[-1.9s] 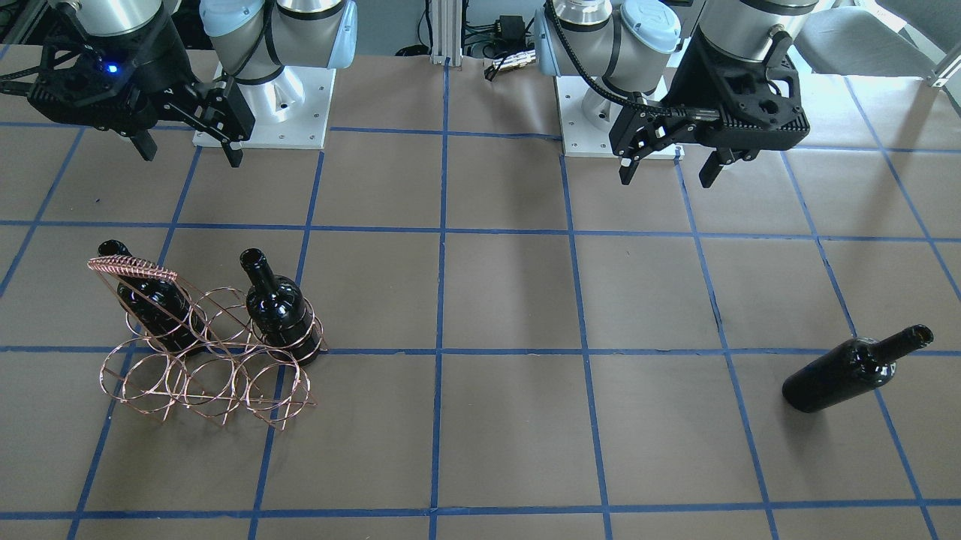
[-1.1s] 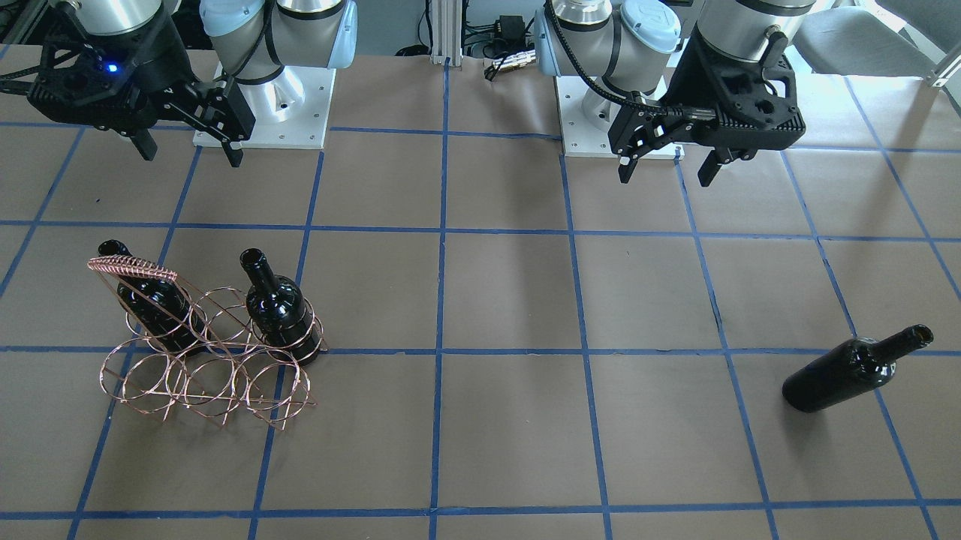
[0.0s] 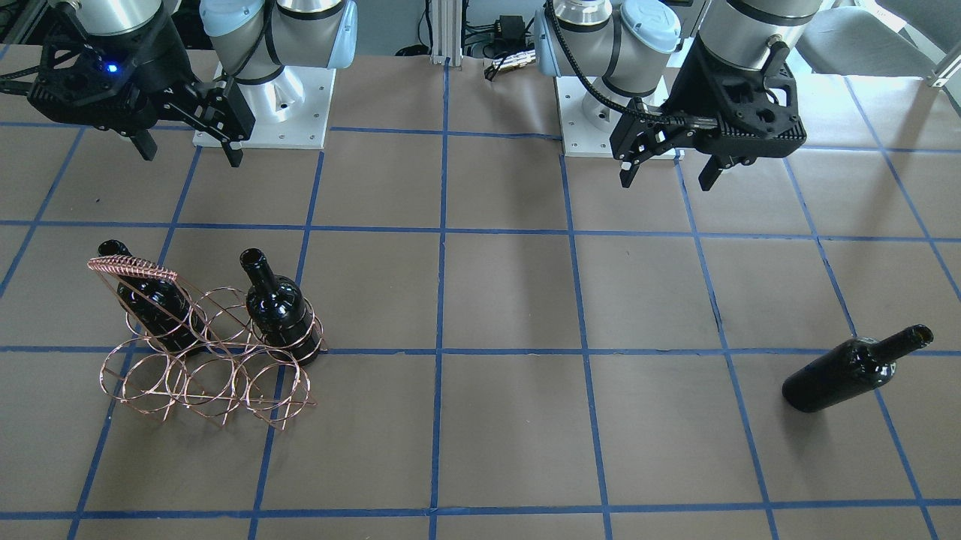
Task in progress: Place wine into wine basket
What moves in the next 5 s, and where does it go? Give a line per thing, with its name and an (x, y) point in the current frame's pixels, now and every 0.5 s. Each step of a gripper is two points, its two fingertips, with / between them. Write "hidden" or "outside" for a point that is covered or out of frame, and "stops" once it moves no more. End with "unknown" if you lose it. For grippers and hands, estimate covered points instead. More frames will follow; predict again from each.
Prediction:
robot's left gripper: (699, 192)/(628, 189) (739, 207)/(669, 205) (850, 234)/(779, 230) (939, 294)/(868, 289) outside/(907, 350) outside/(897, 371) (936, 370)/(873, 367) (926, 356)/(864, 353) (915, 352)/(862, 349) (889, 350)/(868, 349) (896, 344)/(874, 343)

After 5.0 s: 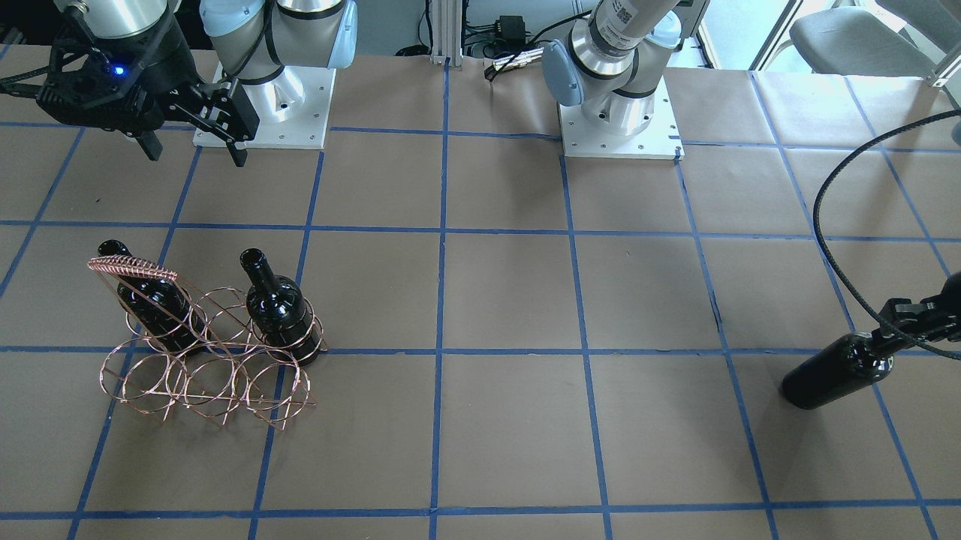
dark wine bottle: (847, 368) (812, 359) (777, 351) (709, 325) (607, 281) (570, 261) (543, 245) (517, 228) (511, 224) stops
robot's left gripper: (896, 344)/(874, 343) (874, 331)/(850, 331) (803, 313)/(780, 313) (728, 290)/(704, 291) (626, 247)/(603, 247) (552, 214)/(529, 212) (523, 210)/(502, 207) (520, 211)/(500, 208) (531, 210)/(492, 205) (560, 199)/(495, 195) (697, 220)/(631, 227)
robot's right gripper: (212, 154)/(121, 146) (211, 154)/(120, 146) (212, 154)/(120, 146) (215, 153)/(125, 145) (219, 150)/(131, 141) (220, 147)/(132, 139) (218, 146)/(129, 138) (217, 147)/(128, 139) (216, 149)/(126, 141) (224, 147)/(136, 139) (330, 144)/(250, 135)

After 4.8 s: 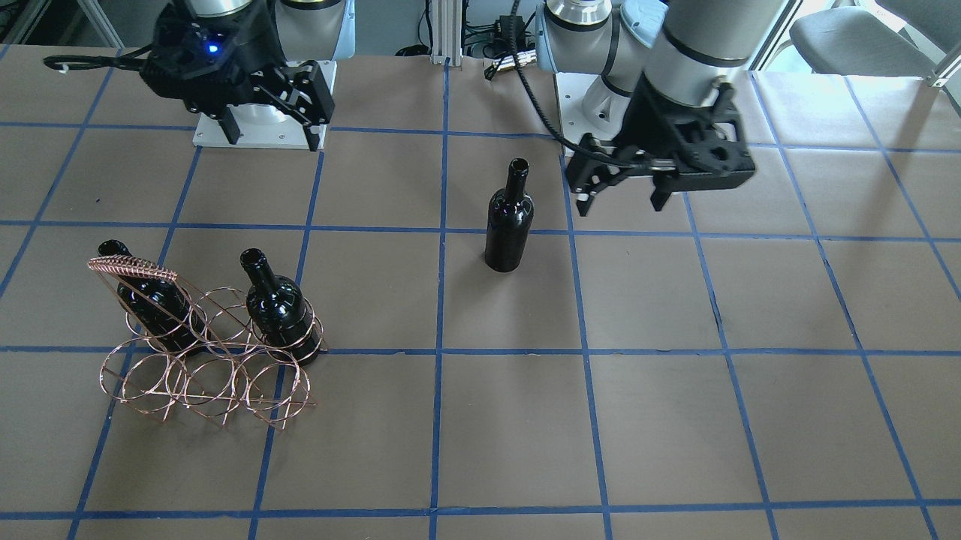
dark wine bottle: (509, 222) (509, 222) (509, 222) (509, 222) (509, 222) (509, 222) (509, 222) (505, 221) (442, 205) (379, 189) (316, 174)
robot's left gripper: (645, 211)/(578, 214) (790, 240)/(728, 249) (837, 257)/(777, 267) (841, 266)/(782, 275) (837, 273)/(778, 281) (834, 275)/(775, 283) (829, 278)/(771, 286) (829, 279)/(771, 287) (836, 281)/(777, 289) (844, 279)/(786, 288) (849, 278)/(791, 289)
robot's right gripper: (291, 143)/(209, 135) (420, 159)/(346, 152) (513, 184)/(446, 177) (530, 197)/(468, 189) (530, 201)/(469, 193) (526, 202)/(469, 194) (521, 201)/(474, 195) (519, 199)/(488, 196) (516, 193)/(495, 191) (459, 166)/(435, 163) (299, 116)/(270, 109)

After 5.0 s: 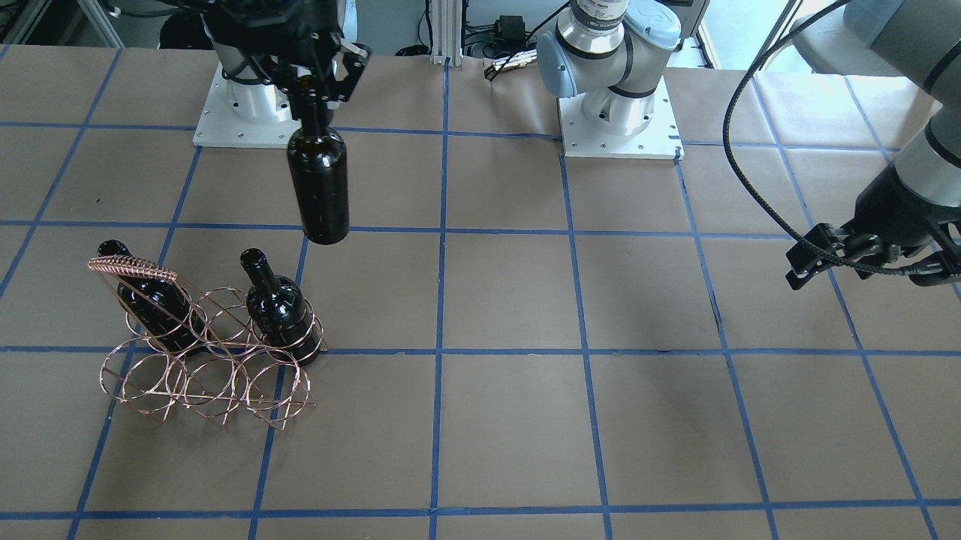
dark wine bottle: (318, 174) (218, 180) (168, 195) (170, 224) (178, 254) (185, 270) (188, 275) (192, 281) (203, 289) (212, 295) (215, 298)
robot's left gripper: (849, 278)/(791, 289) (846, 278)/(789, 289) (817, 272)/(750, 276) (708, 239)/(631, 229) (684, 216)/(610, 204) (683, 212)/(612, 201) (685, 209)/(614, 200) (681, 212)/(611, 203) (681, 216)/(611, 207) stops
robot's right gripper: (304, 117)/(275, 110) (162, 106)/(130, 98) (96, 129)/(63, 122) (99, 170)/(67, 163) (108, 199)/(77, 192) (112, 222)/(81, 215) (118, 237)/(89, 230) (124, 242)/(96, 234) (147, 246)/(119, 239) (160, 265)/(133, 258) (165, 269)/(139, 262)

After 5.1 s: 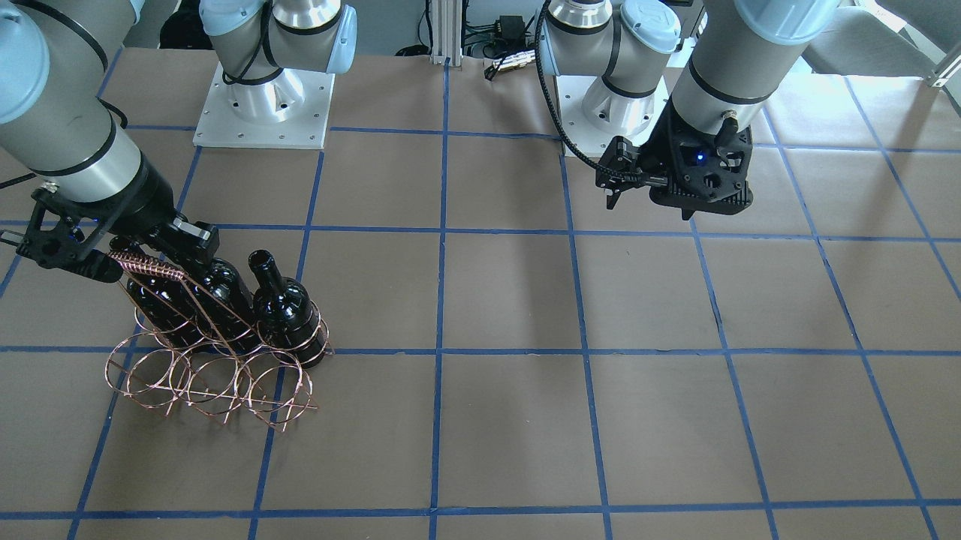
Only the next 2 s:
robot's right gripper: (167, 270)/(140, 263) (171, 271)/(145, 264) (171, 275)/(143, 267) (182, 277)/(112, 258) (208, 231)/(124, 214)

